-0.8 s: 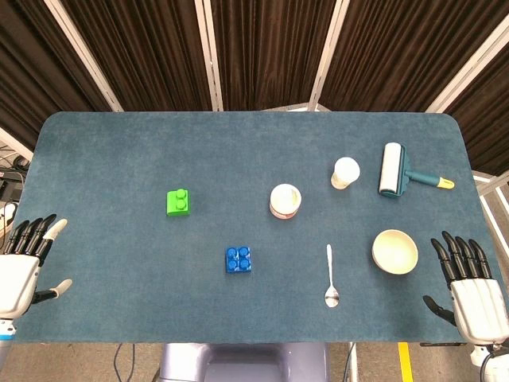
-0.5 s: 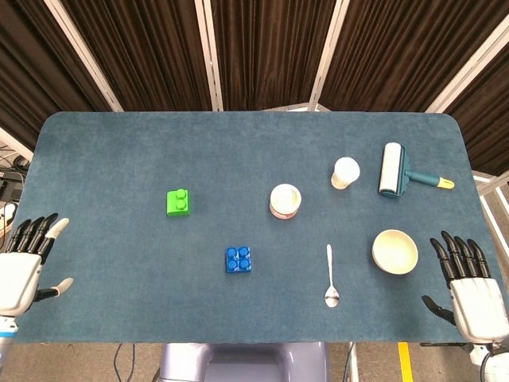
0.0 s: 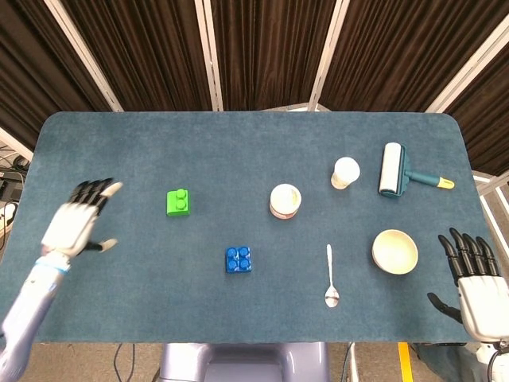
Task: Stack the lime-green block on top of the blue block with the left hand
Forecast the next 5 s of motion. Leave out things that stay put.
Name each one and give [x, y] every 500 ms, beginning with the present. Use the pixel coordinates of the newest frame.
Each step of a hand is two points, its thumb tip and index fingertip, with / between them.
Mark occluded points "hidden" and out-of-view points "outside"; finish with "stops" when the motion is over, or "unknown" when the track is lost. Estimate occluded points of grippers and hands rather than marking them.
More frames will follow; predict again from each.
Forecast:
lime-green block: [178, 202] [178, 202] [178, 202] [180, 204] [191, 214] [207, 232] [221, 251] [232, 255] stops
left hand: [115, 241]/[121, 185] [155, 221]/[166, 172] [172, 216]/[184, 173] [177, 217]/[185, 184] [188, 228]/[196, 198] [202, 247]/[214, 216] [217, 266]/[229, 236] [229, 271]/[241, 240] [232, 270]/[243, 240] [234, 270]/[245, 240] [227, 266]/[249, 216]
right hand: [429, 294]/[440, 236] [436, 290]/[448, 232] [439, 287]/[452, 230] [439, 286]/[453, 229] [438, 287]/[452, 230] [438, 288]/[452, 230] [443, 288]/[458, 229] stops

